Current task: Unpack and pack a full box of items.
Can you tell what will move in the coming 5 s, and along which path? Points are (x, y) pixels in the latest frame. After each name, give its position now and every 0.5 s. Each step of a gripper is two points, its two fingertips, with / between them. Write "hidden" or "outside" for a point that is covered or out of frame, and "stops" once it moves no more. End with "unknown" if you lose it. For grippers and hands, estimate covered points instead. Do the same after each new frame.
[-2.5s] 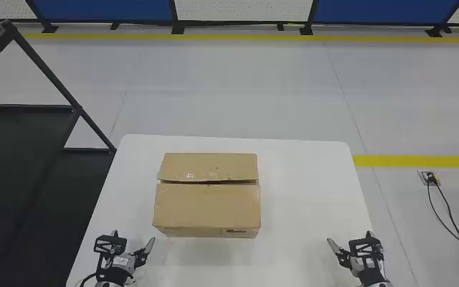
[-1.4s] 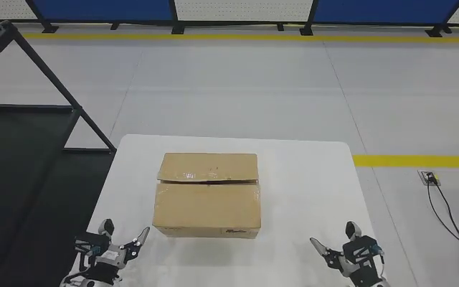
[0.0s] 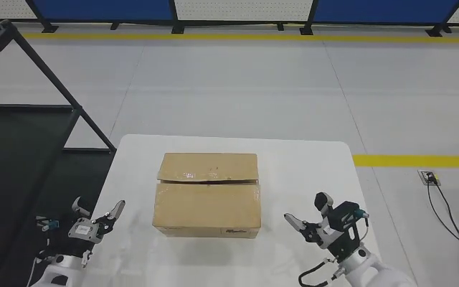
robot's left gripper: (82, 198)/(125, 203) (95, 180)/(137, 188) (101, 177)/(140, 185) (107, 179)/(150, 188) (115, 184)/(155, 195) (123, 185)/(162, 198) (101, 182)/(144, 186) (102, 179)/(145, 185) (103, 177)/(142, 184) (120, 178)/(155, 201) (140, 201)/(163, 244)
robot's right gripper: (282, 220)/(318, 195) (266, 211)/(291, 187) (264, 209)/(289, 186) (273, 208)/(294, 185) (270, 212)/(290, 188) (265, 211)/(285, 189) (258, 198)/(278, 184) (253, 195)/(271, 184) (256, 199)/(256, 188) (268, 250)/(253, 219) (259, 274)/(252, 239)

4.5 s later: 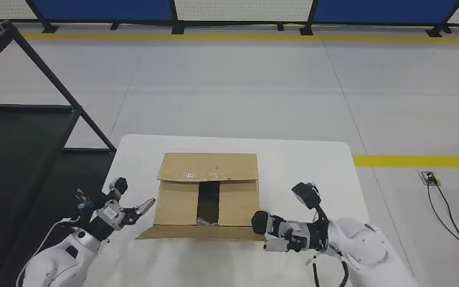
robot's left gripper: (120, 178)/(155, 201) (140, 201)/(163, 244) (140, 202)/(162, 244) (142, 202)/(164, 244) (140, 201)/(164, 243) (138, 203)/(163, 244) (139, 203)/(163, 245) (139, 200)/(163, 242) (135, 203)/(161, 243) (134, 202)/(160, 241) (137, 204)/(163, 242)
robot's right gripper: (268, 250)/(253, 219) (259, 274)/(252, 239) (260, 238)/(249, 213) (255, 215)/(247, 204) (245, 179)/(245, 193) (234, 157)/(238, 171) (227, 138)/(235, 152) (225, 123)/(236, 141) (228, 107)/(240, 132) (226, 117)/(241, 144) (228, 113)/(241, 141)

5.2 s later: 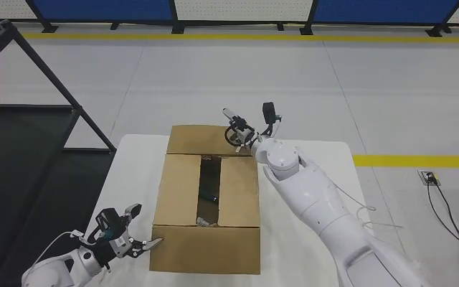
robot's left gripper: (137, 203)/(163, 241) (115, 189)/(146, 223) (107, 187)/(140, 215) (109, 186)/(141, 214) (112, 188)/(144, 215) (79, 194)/(118, 212) (74, 200)/(113, 216) (51, 208)/(94, 214) (52, 212)/(92, 220) (70, 202)/(108, 217) (80, 202)/(120, 213)
robot's right gripper: (224, 108)/(236, 135) (190, 140)/(210, 158) (187, 162)/(209, 179) (179, 166)/(200, 184) (172, 160)/(190, 179) (146, 145)/(163, 166) (142, 148)/(160, 169) (127, 139)/(151, 162) (105, 170)/(139, 184) (105, 173)/(140, 187) (102, 173)/(136, 187)

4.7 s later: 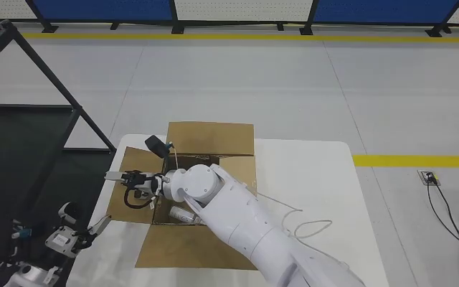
robot's left gripper: (72, 204)/(111, 219) (85, 204)/(125, 215) (92, 207)/(131, 218) (101, 204)/(140, 218) (100, 199)/(139, 212) (54, 192)/(104, 204) (57, 188)/(106, 203) (96, 162)/(128, 187) (148, 163)/(178, 181) (168, 178)/(193, 181) (204, 185)/(226, 178)
robot's right gripper: (105, 174)/(139, 188) (98, 162)/(131, 174) (90, 144)/(116, 144) (123, 142)/(141, 142) (157, 162)/(173, 156) (157, 158)/(175, 157) (154, 164)/(173, 159) (218, 185)/(215, 162) (295, 216)/(275, 184) (277, 225)/(263, 193) (290, 234)/(271, 204)

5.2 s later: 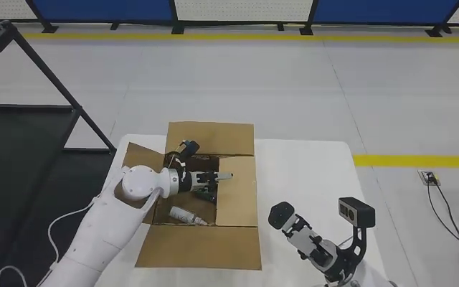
robot's left gripper: (212, 183)/(232, 174) (223, 172)/(240, 164) (236, 163)/(260, 166) (261, 159)/(290, 160) (274, 165)/(305, 168) (233, 132)/(257, 135) (139, 141)/(147, 137) (113, 160)/(112, 150) (79, 166)/(64, 158) (77, 173)/(58, 167) (77, 172)/(52, 165)
robot's right gripper: (293, 241)/(273, 208) (288, 250)/(268, 213) (284, 249)/(270, 213) (297, 261)/(286, 223) (274, 226)/(281, 207) (284, 216)/(293, 209) (280, 210)/(287, 208) (277, 208)/(286, 211) (255, 204)/(272, 194) (237, 195)/(261, 183) (235, 178)/(272, 173)

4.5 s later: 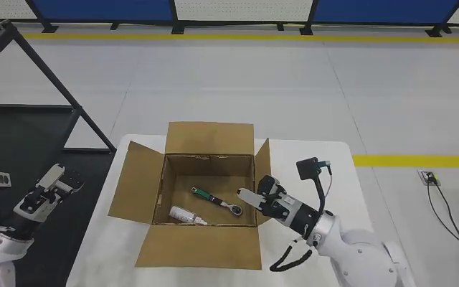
robot's left gripper: (77, 173)/(58, 167) (77, 172)/(52, 165) (79, 172)/(54, 165) (77, 172)/(52, 164) (69, 177)/(38, 169) (68, 179)/(36, 170) (59, 177)/(19, 169) (63, 180)/(22, 172) (72, 184)/(39, 174) (90, 190)/(64, 180) (91, 190)/(66, 180)
robot's right gripper: (237, 195)/(261, 183) (235, 178)/(272, 173) (256, 191)/(288, 193) (244, 189)/(279, 184) (197, 182)/(239, 154) (188, 179)/(230, 149) (188, 192)/(214, 153) (199, 205)/(221, 176) (199, 209)/(223, 176) (207, 209)/(226, 178) (212, 207)/(223, 189)

